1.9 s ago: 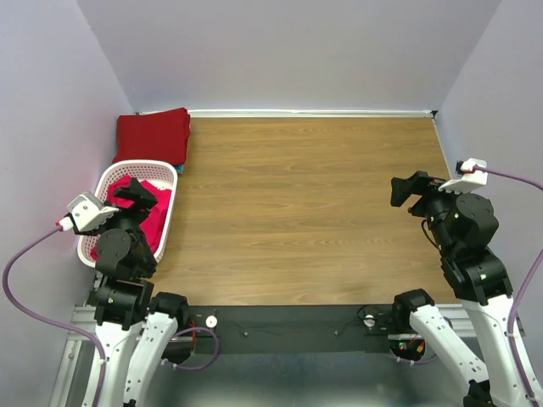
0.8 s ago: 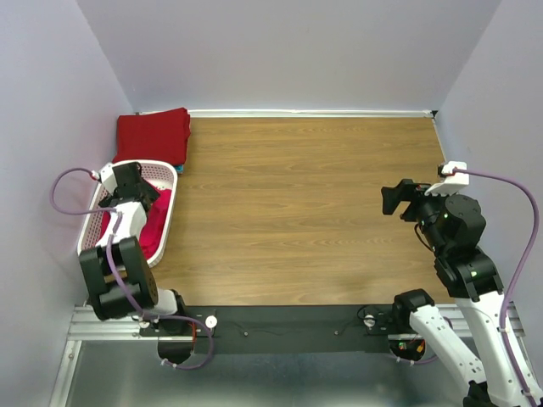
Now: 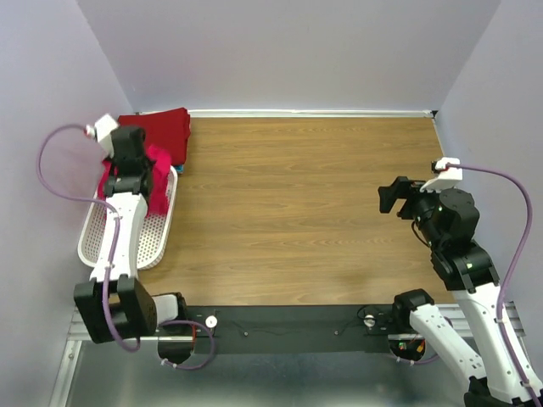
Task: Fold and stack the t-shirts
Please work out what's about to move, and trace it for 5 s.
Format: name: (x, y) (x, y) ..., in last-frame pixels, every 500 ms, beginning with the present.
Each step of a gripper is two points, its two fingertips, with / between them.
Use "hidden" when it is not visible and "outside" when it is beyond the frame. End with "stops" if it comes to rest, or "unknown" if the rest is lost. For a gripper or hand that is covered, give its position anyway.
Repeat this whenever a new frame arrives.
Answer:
bright pink t-shirt: (137, 180) (240, 99) (277, 168) (286, 187) (285, 187) (284, 187) (281, 186) (298, 177) stops
robot's left gripper: (136, 161)/(137, 160) (230, 90)/(239, 88) (251, 172)/(278, 170) (214, 209)/(238, 201) (207, 208)/(230, 200) (209, 210)/(225, 205) (211, 199)/(211, 199) (191, 175)/(191, 175) (199, 186)/(199, 186) stops
robot's right gripper: (381, 186)/(413, 188) (375, 183)/(407, 183) (346, 195)/(372, 194) (326, 228)/(344, 230) (316, 237)/(334, 239) (311, 236)/(328, 237) (323, 233)/(323, 233) (397, 154)/(397, 154) (379, 166)/(397, 172) (377, 194)/(392, 199) (373, 197)/(387, 200)

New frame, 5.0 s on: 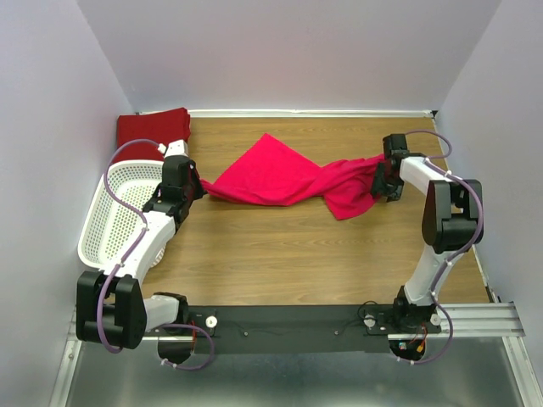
bright pink t-shirt: (298, 179) (298, 179) (298, 179) (298, 179) (298, 179) (299, 177) (307, 160) (314, 117) (314, 174) (306, 192) (300, 194)
robot's left gripper: (199, 185)/(199, 185) (199, 185)/(199, 185) (199, 185)/(199, 185) (199, 185)/(199, 185) (199, 185)/(199, 185) (199, 184)/(199, 184) (185, 118)/(185, 118) (128, 65)/(128, 65) (114, 86)/(114, 86) (198, 127)/(198, 127) (211, 141)/(211, 141)
robot's right gripper: (373, 197)/(387, 200) (374, 195)/(385, 198) (375, 190)/(387, 193) (372, 191)/(385, 194) (372, 192)/(382, 194) (376, 195)/(376, 195) (413, 124)/(413, 124) (534, 53)/(534, 53) outside (433, 96)/(433, 96) (395, 133)/(395, 133)

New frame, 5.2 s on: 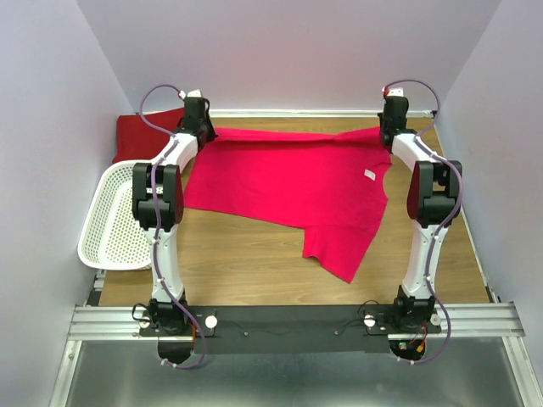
robot's left gripper: (209, 134)/(209, 134) (202, 114)/(202, 114) (201, 111)/(201, 111) (199, 112)/(199, 112) (198, 126)/(198, 126) (197, 133)/(197, 133) (196, 128)/(196, 128) (199, 100)/(199, 100) (201, 116)/(201, 116) (196, 134)/(196, 134) (187, 146)/(204, 142)
robot's right gripper: (394, 131)/(394, 131) (397, 126)/(397, 126) (393, 143)/(393, 143) (393, 147)/(393, 147) (382, 181)/(382, 181) (381, 183)/(381, 183) (382, 185)/(382, 185) (380, 187)/(380, 187) (379, 191)/(379, 191) (374, 197)/(376, 198) (373, 189)/(382, 193)

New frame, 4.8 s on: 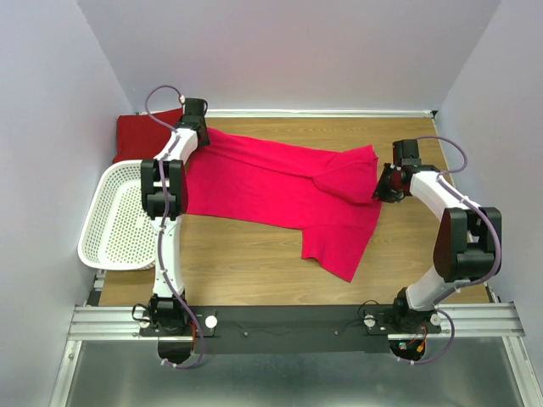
bright pink t-shirt: (291, 191) (291, 191) (291, 191) (304, 205) (310, 210) stops
robot's left gripper: (190, 146)/(201, 143) (197, 151)/(214, 147) (208, 197)/(222, 194) (220, 229)/(235, 225) (187, 185)/(205, 174) (195, 176)/(205, 169) (197, 176)/(206, 170) (201, 175)/(202, 174) (201, 177)/(202, 176) stops
robot's right gripper: (373, 196)/(379, 198) (364, 189)/(372, 193) (366, 205)/(371, 209) (395, 208)/(401, 214) (392, 159)/(399, 165) (383, 160)/(391, 166) stops

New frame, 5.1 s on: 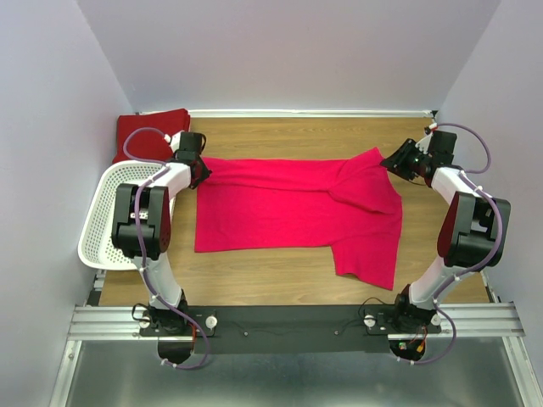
robot's left gripper: (200, 178)/(203, 177) (202, 177)/(204, 176) (201, 177)/(203, 175) (200, 191)/(204, 188) (191, 177)/(206, 168) (202, 163)/(213, 159) (203, 165)/(214, 161) (201, 165)/(211, 161) stops
robot's right gripper: (381, 163)/(388, 168) (381, 163)/(388, 168) (380, 164)/(387, 170) (379, 167)/(387, 172) (380, 156)/(387, 161) (374, 151)/(381, 156) (370, 152)/(375, 156) (384, 160)/(384, 160) (388, 163)/(390, 164) (384, 150)/(388, 155) (394, 154)/(394, 154)

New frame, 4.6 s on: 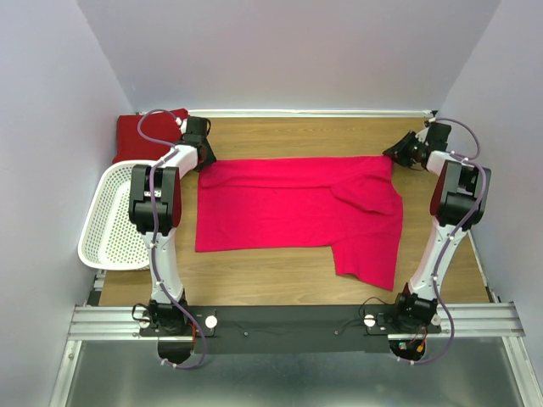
robot's left gripper: (200, 166)/(209, 162) (200, 166)/(208, 162) (199, 161)/(216, 154) (200, 159)/(225, 153) (181, 189)/(206, 182) stops
robot's right gripper: (384, 152)/(387, 155) (396, 155)/(396, 155) (397, 145)/(406, 151) (340, 179)/(352, 179) (354, 201)/(359, 201) (357, 203)/(362, 202) (355, 195)/(361, 194) (361, 192)/(361, 192) (359, 188)/(359, 188) (352, 204)/(354, 203) (398, 196)/(407, 201)

